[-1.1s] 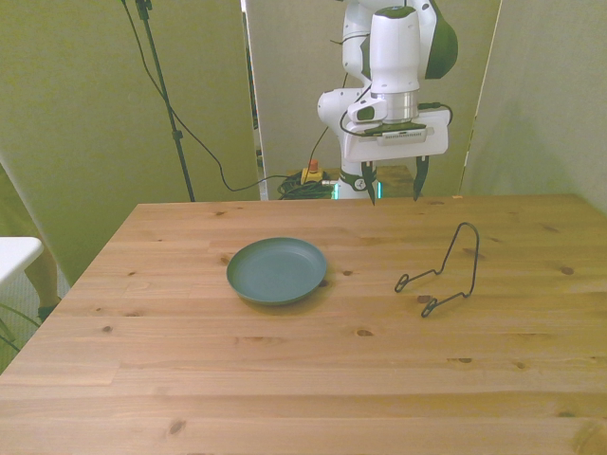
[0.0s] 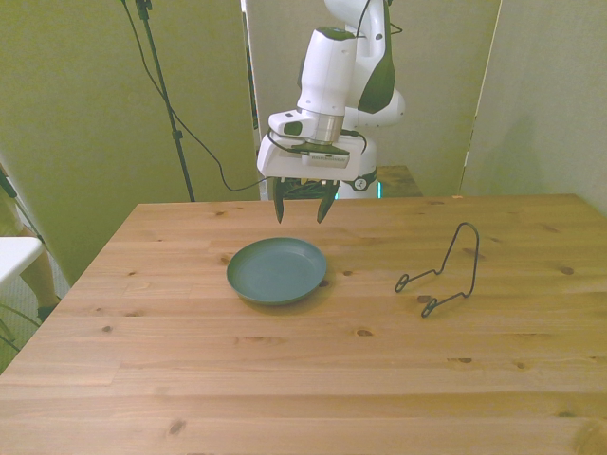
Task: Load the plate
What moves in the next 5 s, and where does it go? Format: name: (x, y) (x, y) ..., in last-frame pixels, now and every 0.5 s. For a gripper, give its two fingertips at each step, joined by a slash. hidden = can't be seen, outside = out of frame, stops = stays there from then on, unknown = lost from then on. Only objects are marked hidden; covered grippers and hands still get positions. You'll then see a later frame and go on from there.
teal plate: (277, 271) (277, 271) (277, 271) (274, 271) (257, 270) (241, 268) (265, 253) (341, 208) (418, 214) (431, 221) (452, 233)
robot gripper: (280, 223)/(319, 223) (278, 231)/(315, 232) (275, 241)/(310, 243) (274, 250)/(305, 252) (280, 256)/(298, 256) (286, 262)/(290, 261) (304, 230)/(309, 229) (377, 171)/(382, 169) (450, 172)/(453, 169) (458, 177)/(462, 174) (477, 187)/(481, 184)

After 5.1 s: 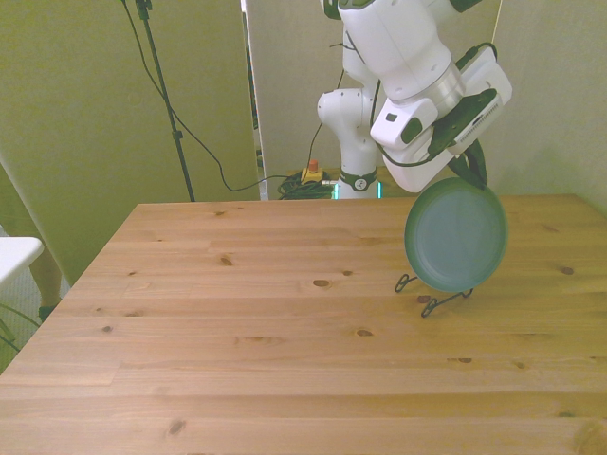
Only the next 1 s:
teal plate: (456, 235) (460, 246) (462, 248)
robot gripper: (482, 189)/(486, 187) (489, 202)/(492, 199) (490, 206)/(493, 202)

